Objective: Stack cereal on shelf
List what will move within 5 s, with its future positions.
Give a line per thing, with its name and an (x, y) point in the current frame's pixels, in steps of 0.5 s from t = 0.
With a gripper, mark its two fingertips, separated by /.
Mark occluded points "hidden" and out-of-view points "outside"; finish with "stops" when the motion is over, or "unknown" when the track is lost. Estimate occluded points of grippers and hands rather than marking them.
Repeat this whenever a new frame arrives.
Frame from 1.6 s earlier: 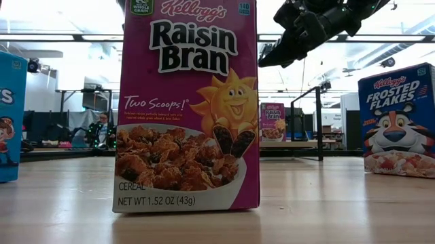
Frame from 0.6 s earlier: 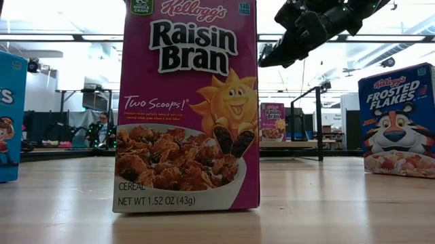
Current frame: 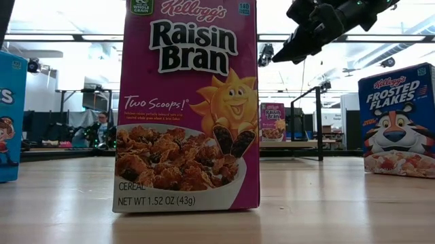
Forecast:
robot's left gripper: (214, 54)/(211, 53) (219, 76)/(217, 76) (224, 87)/(223, 86) (230, 93)/(229, 92) (228, 98)/(228, 96) (227, 99)/(227, 98) (228, 98)/(228, 97) (221, 84)/(220, 80) (207, 88)/(206, 83) (207, 54)/(206, 50) (201, 38)/(201, 34)
robot's right gripper: (273, 59)/(273, 59) (274, 61)/(274, 61) (274, 62)/(274, 62) (274, 62)/(274, 62) (274, 62)/(274, 62) (274, 62)/(274, 62) (274, 62)/(274, 62) (274, 62)/(274, 62) (275, 64)/(275, 64) (276, 58)/(276, 58) (309, 24)/(309, 24)

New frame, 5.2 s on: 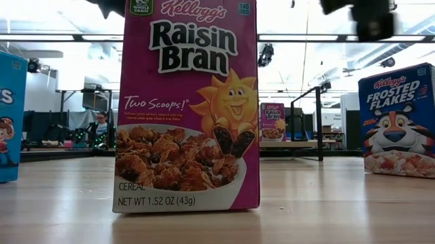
dark blue Frosted Flakes box: (400, 122) (400, 122) (400, 122) (399, 121) (400, 122) (402, 121) (372, 104) (303, 85) (245, 93) hidden hidden
robot's left gripper: (202, 39)/(201, 35) (203, 39)/(203, 34) (204, 38)/(203, 34) (205, 36)/(204, 32) (205, 36)/(204, 32) (205, 36)/(204, 32) (205, 36)/(204, 33) (206, 34)/(206, 31) (206, 37)/(205, 34) (200, 49)/(198, 46) (198, 54)/(196, 52)
robot's right gripper: (368, 25)/(368, 25) outside (405, 53)/(413, 67) (388, 69)/(399, 81) (385, 67)/(391, 81) (391, 82)/(390, 92) (378, 70)/(378, 79) (285, 43)/(287, 53) (252, 73)/(250, 77) (241, 70)/(239, 72) (239, 78)/(236, 80)

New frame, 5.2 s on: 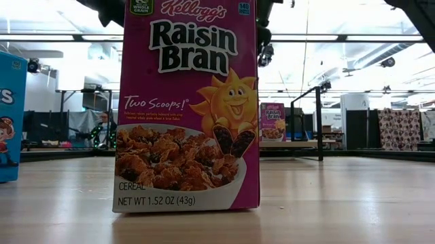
robot's left gripper: (198, 54)/(197, 52) (197, 56)/(196, 54) (197, 56)/(196, 55) (197, 56)/(196, 54) (198, 55)/(197, 54) (198, 55)/(197, 54) (198, 55)/(197, 54) (203, 70)/(203, 68) (209, 80)/(209, 78) (211, 91)/(212, 91) (211, 90)/(212, 90)
robot's right gripper: (238, 79)/(235, 81) (237, 83)/(235, 85) (237, 90)/(235, 92) (236, 91)/(235, 92) (238, 96)/(237, 96) (236, 95)/(234, 96) (237, 77)/(236, 79) (257, 64)/(257, 65) (254, 96)/(254, 96) (249, 103)/(249, 103) (244, 100)/(244, 100)

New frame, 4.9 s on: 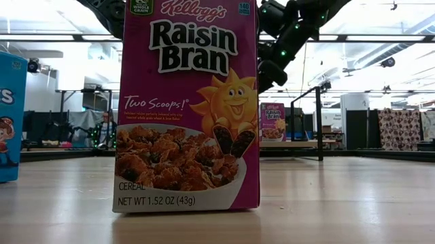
robot's left gripper: (211, 90)/(212, 90) (210, 94)/(211, 95) (200, 106)/(201, 107) (207, 97)/(208, 98) (207, 98)/(207, 98) (210, 95)/(210, 95) (211, 96)/(211, 96) (213, 95)/(213, 95) stops

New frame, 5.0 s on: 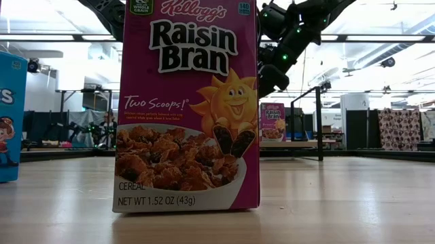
robot's left gripper: (214, 93)/(214, 93) (208, 97)/(208, 97) (206, 92)/(206, 92) (206, 90)/(206, 90) (207, 64)/(207, 64) (211, 41)/(211, 41) (208, 23)/(208, 23) (209, 21)/(209, 21) stops
robot's right gripper: (246, 104)/(246, 104) (247, 104)/(247, 104) (254, 102)/(254, 102) (245, 80)/(245, 80) (262, 57)/(262, 57) (373, 43)/(373, 43) outside outside outside outside outside

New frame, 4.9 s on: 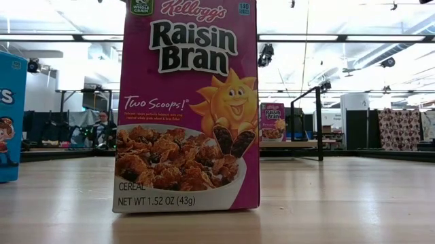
light blue cereal box: hidden hidden hidden (428, 61) (302, 38) hidden hidden hidden hidden hidden hidden
robot's left gripper: (209, 20)/(209, 20) (209, 20)/(209, 20) (209, 20)/(209, 20) (207, 16)/(207, 16) (190, 3)/(190, 3) outside outside outside outside stops
robot's right gripper: outside outside outside outside (292, 0)/(292, 9) (236, 14)/(237, 18) (212, 41)/(213, 41) (198, 52)/(200, 51) (187, 73)/(189, 71) (190, 80)/(191, 79) (191, 92)/(192, 90)

